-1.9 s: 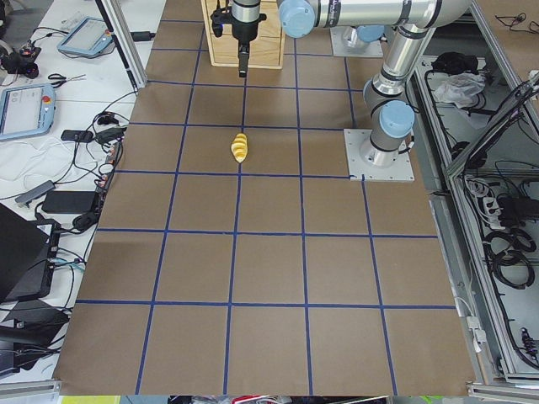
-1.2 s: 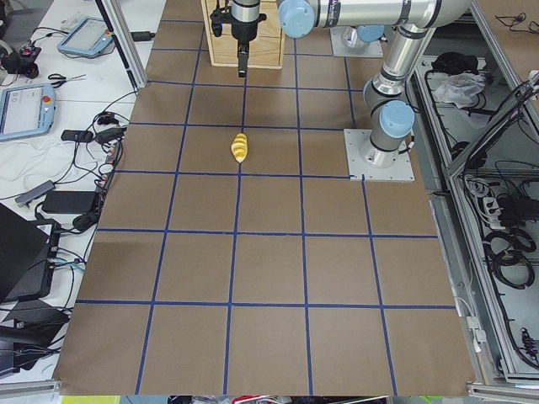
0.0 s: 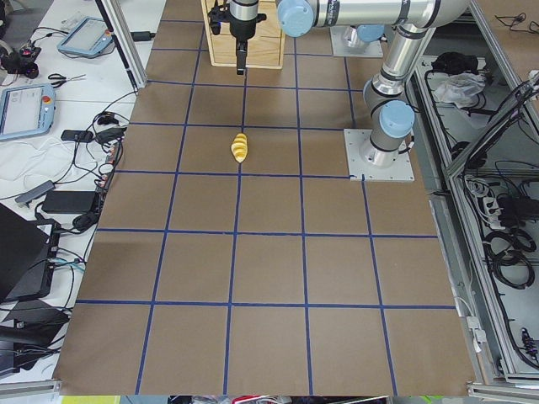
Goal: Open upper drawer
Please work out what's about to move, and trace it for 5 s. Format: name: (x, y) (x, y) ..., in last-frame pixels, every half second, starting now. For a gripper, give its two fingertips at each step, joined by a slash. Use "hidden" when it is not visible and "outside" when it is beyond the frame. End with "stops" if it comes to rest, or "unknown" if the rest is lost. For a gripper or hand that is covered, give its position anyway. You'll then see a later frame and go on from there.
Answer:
robot's left gripper: (241, 75)/(241, 56) (238, 57)/(238, 38) (239, 39)/(238, 18) (241, 36)/(239, 16) (242, 36)/(241, 16) (244, 37)/(243, 17) (245, 38)/(243, 19) (245, 40)/(244, 20) stops

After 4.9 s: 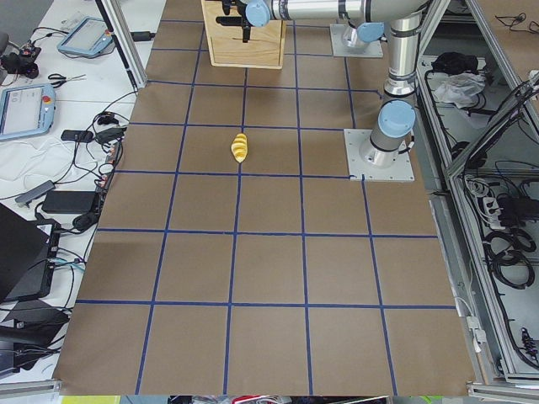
robot's left gripper: (246, 43)/(244, 24) (246, 44)/(244, 26) (245, 48)/(243, 31) (245, 52)/(243, 35) (245, 54)/(243, 37) stops

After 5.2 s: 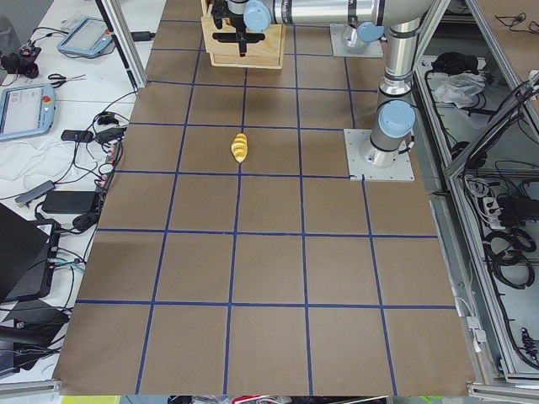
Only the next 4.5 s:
robot's left gripper: (243, 57)/(240, 39) (241, 57)/(238, 38) (240, 58)/(237, 40) (240, 60)/(237, 43) (239, 61)/(236, 44) (238, 63)/(236, 46) (239, 59)/(237, 42) (238, 53)/(235, 36) (237, 71)/(235, 54) (242, 76)/(242, 58)

